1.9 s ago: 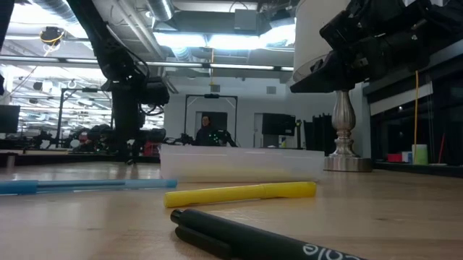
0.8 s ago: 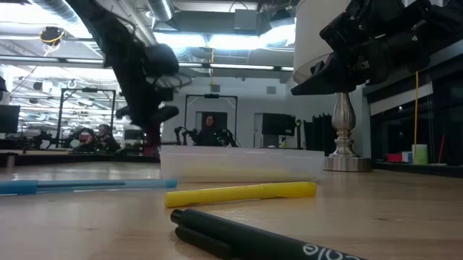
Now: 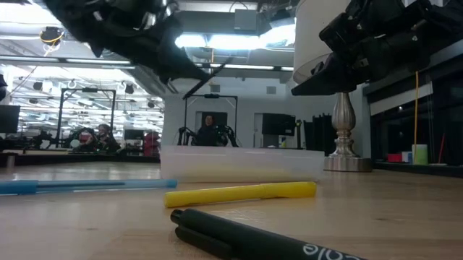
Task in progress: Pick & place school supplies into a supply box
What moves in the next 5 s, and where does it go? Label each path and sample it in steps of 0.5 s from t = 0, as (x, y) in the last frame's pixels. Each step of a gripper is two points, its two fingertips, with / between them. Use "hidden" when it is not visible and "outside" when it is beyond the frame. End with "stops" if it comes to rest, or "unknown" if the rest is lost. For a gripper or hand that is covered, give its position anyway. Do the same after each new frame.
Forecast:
thin dark pen: (208, 78) (203, 50) (217, 40) (241, 68) (237, 113) (230, 135) hidden hidden hidden hidden hidden
robot's left gripper: (207, 75)/(207, 75) (205, 50)/(205, 49) (206, 29)/(206, 29) (246, 57)/(246, 57) (235, 112)/(235, 112) (228, 131)/(228, 131) (228, 119)/(228, 119) (210, 89)/(210, 89) (196, 63)/(196, 63) (198, 59)/(198, 59) (192, 55)/(192, 55)
robot's right gripper: (293, 91)/(291, 92) (293, 91)/(292, 92) (293, 91)/(291, 92) (293, 91)/(292, 92) (293, 91)/(291, 92) (293, 91)/(292, 92) (293, 91)/(292, 92) (295, 84)/(293, 86) (297, 87)/(295, 89) (314, 90)/(314, 90) (329, 55)/(329, 55)

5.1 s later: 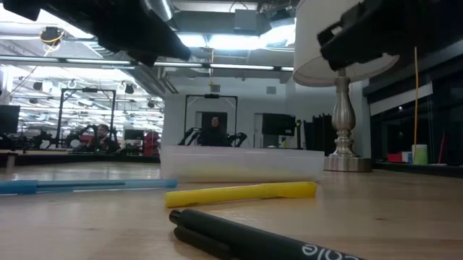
yellow highlighter: (241, 194) (241, 194) (241, 194) (241, 194) (241, 194) (241, 194) (244, 194) (256, 185) (290, 141) (296, 85) (274, 58)
robot's left gripper: (189, 53)/(189, 53) (148, 32)/(147, 32) (133, 50)/(133, 50) (134, 50)/(133, 50) (133, 51)/(133, 51) (133, 51)/(133, 51) (134, 51)/(133, 51) (134, 51)/(133, 51) (133, 51)/(133, 51) (132, 57)/(131, 57) (131, 61)/(131, 60)
robot's right gripper: (324, 49)/(324, 49) (285, 59)/(285, 59) (267, 93)/(261, 95) (256, 118)/(246, 120) (257, 163)/(245, 159) (264, 200)/(253, 192) (265, 202)/(257, 197) (270, 201)/(267, 199) (301, 140)/(296, 140) (301, 78)/(298, 80) (277, 62)/(275, 63)

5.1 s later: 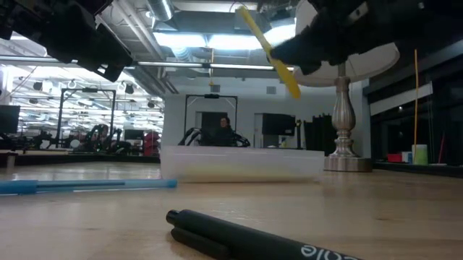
yellow highlighter: (269, 52) (268, 31) (256, 52) (245, 104) (243, 139) (242, 145) hidden hidden hidden hidden hidden
robot's left gripper: (131, 61)/(130, 60) (133, 61)/(132, 61) (134, 62)/(133, 61) (134, 62)/(133, 61) (134, 62)/(133, 61) (134, 61)/(133, 61) (133, 61)/(133, 61) (134, 60)/(134, 60) (129, 65)/(129, 64) (121, 87)/(121, 87) (81, 133)/(81, 133)
robot's right gripper: (270, 55)/(269, 57) (262, 24)/(261, 26) (257, 53)/(256, 54) (246, 104)/(245, 104) (246, 145)/(244, 145) (247, 149)/(245, 149) (258, 137)/(254, 138) (275, 89)/(274, 89) (283, 75)/(283, 76) (280, 81)/(280, 82) (282, 85)/(281, 86)

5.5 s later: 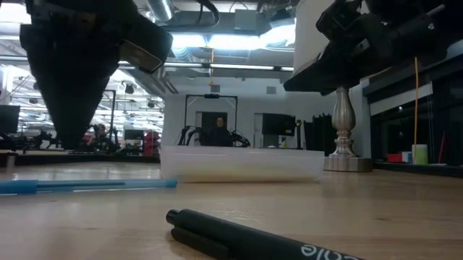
light blue pen: (82, 186) (82, 186) (82, 186) (82, 186) (82, 186) (82, 186) (99, 134) (119, 70) (150, 42) (192, 42) (215, 69)
robot's left gripper: (78, 145)/(79, 145) (103, 144)/(106, 142) (114, 142)/(118, 140) (109, 166)/(112, 166) (97, 198)/(99, 204) (88, 197)/(88, 200) (78, 186)/(78, 186) (112, 89)/(111, 89) (175, 34)/(175, 34) (202, 37)/(202, 37) (245, 63)/(245, 63)
robot's right gripper: (284, 86)/(284, 86) (292, 91)/(291, 92) (296, 90)/(295, 91) (296, 91)/(296, 92) (296, 95)/(296, 96) (297, 99)/(296, 100) (297, 99)/(296, 100) (304, 81)/(303, 82) (326, 61)/(324, 63) (332, 58)/(330, 59) (328, 66)/(326, 67)

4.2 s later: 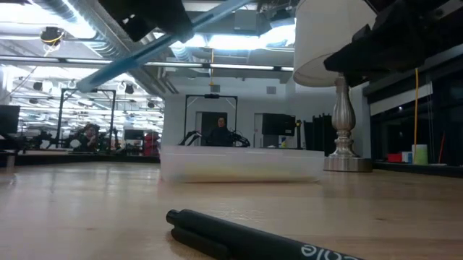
light blue pen: (166, 41) (210, 43) (219, 86) (229, 128) (226, 131) hidden hidden hidden hidden hidden hidden
robot's left gripper: (187, 32)/(187, 32) (223, 35)/(223, 34) (249, 79)/(249, 78) (231, 123)/(231, 123) (228, 128)/(228, 128) (227, 127)/(228, 127) (201, 60)/(201, 60) (119, 23)/(118, 23) (98, 31)/(97, 30) (106, 32)/(105, 32) (106, 32)/(105, 32)
robot's right gripper: (328, 60)/(325, 62) (332, 58)/(330, 60) (331, 76)/(329, 77) (331, 77)/(329, 78) (317, 84)/(315, 84) (316, 84)/(314, 85) (316, 84)/(314, 85) (315, 83)/(314, 84) (305, 49)/(304, 50) outside outside

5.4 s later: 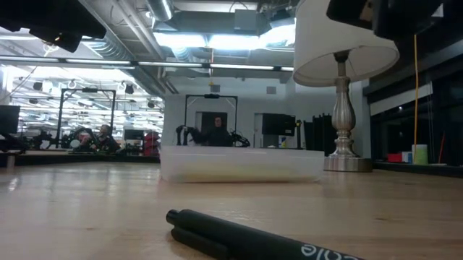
black Sharpie pen: (295, 252) (295, 252) (295, 252) (295, 252) (306, 252) (322, 249) (337, 243) (352, 232) (361, 224) (371, 202) (379, 173)
robot's right gripper: outside/(394, 20) outside/(349, 23) (393, 149)/(351, 165) (377, 151)/(337, 170) (355, 207)/(329, 205) outside/(339, 249) outside outside/(360, 240) outside/(367, 251) (380, 238)/(373, 234) (373, 156)/(369, 155)

